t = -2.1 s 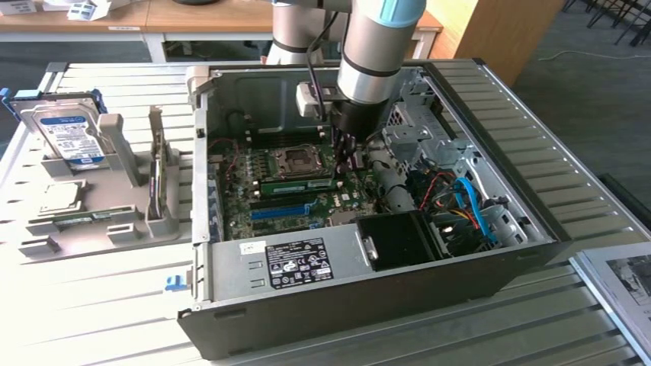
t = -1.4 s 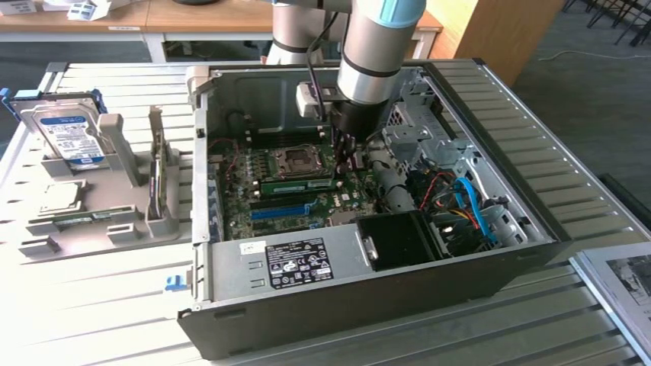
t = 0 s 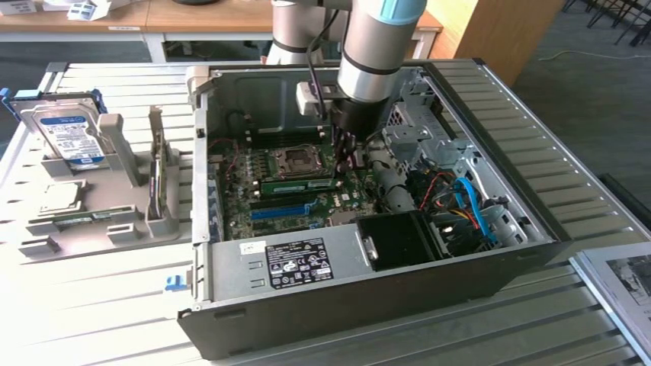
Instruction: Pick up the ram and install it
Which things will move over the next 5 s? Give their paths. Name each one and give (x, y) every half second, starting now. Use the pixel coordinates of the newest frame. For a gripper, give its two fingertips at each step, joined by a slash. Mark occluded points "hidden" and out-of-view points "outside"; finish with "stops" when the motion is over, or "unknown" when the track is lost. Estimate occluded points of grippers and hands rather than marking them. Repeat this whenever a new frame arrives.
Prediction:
robot gripper: (340, 177)/(340, 173) (340, 173)/(340, 168) (341, 170)/(341, 166) (342, 168)/(342, 164) (337, 168)/(337, 164) (330, 168)/(330, 164) (319, 170)/(319, 165) (311, 171)/(311, 167) (303, 172)/(303, 168) (296, 173)/(296, 169) (290, 174)/(290, 170)

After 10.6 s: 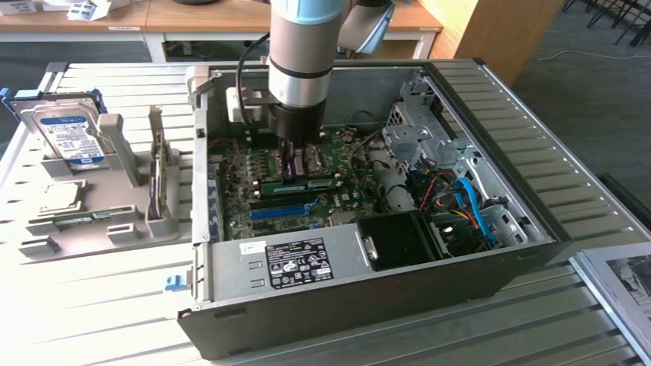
robot gripper: (289, 183)/(289, 179) (289, 183)/(289, 179) (289, 184)/(289, 180) (289, 183)/(289, 179) (289, 182)/(289, 178) (289, 181)/(289, 177) (287, 181)/(287, 177) (281, 180)/(281, 176) (276, 181)/(276, 177) (271, 181)/(271, 177) (268, 181)/(268, 177)

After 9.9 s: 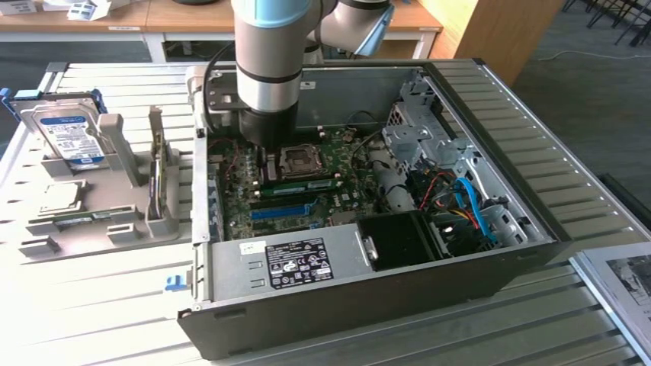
robot gripper: (267, 186)/(267, 182) (267, 186)/(267, 182) (267, 187)/(267, 182) (267, 187)/(267, 183) (267, 187)/(267, 183) (267, 186)/(267, 182) (267, 183)/(267, 179) (267, 179)/(267, 175) (267, 176)/(267, 172) (267, 172)/(267, 168) (267, 167)/(267, 163)

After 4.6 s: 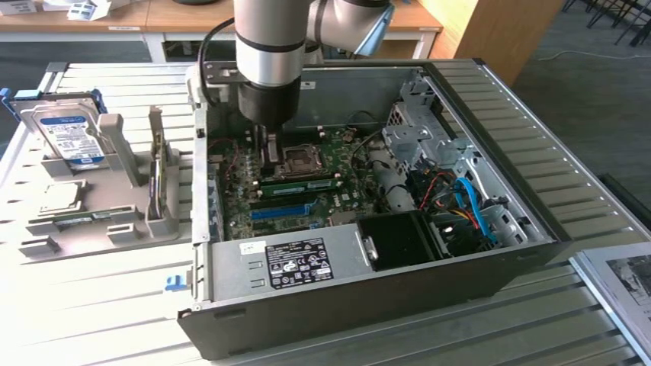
robot gripper: (267, 171)/(267, 167) (267, 166)/(267, 162) (267, 162)/(267, 158) (267, 159)/(267, 155) (267, 155)/(267, 151) (268, 154)/(268, 149) (269, 153)/(269, 149) (273, 153)/(273, 149) (277, 152)/(277, 148) (282, 151)/(282, 147) (288, 151)/(288, 147)

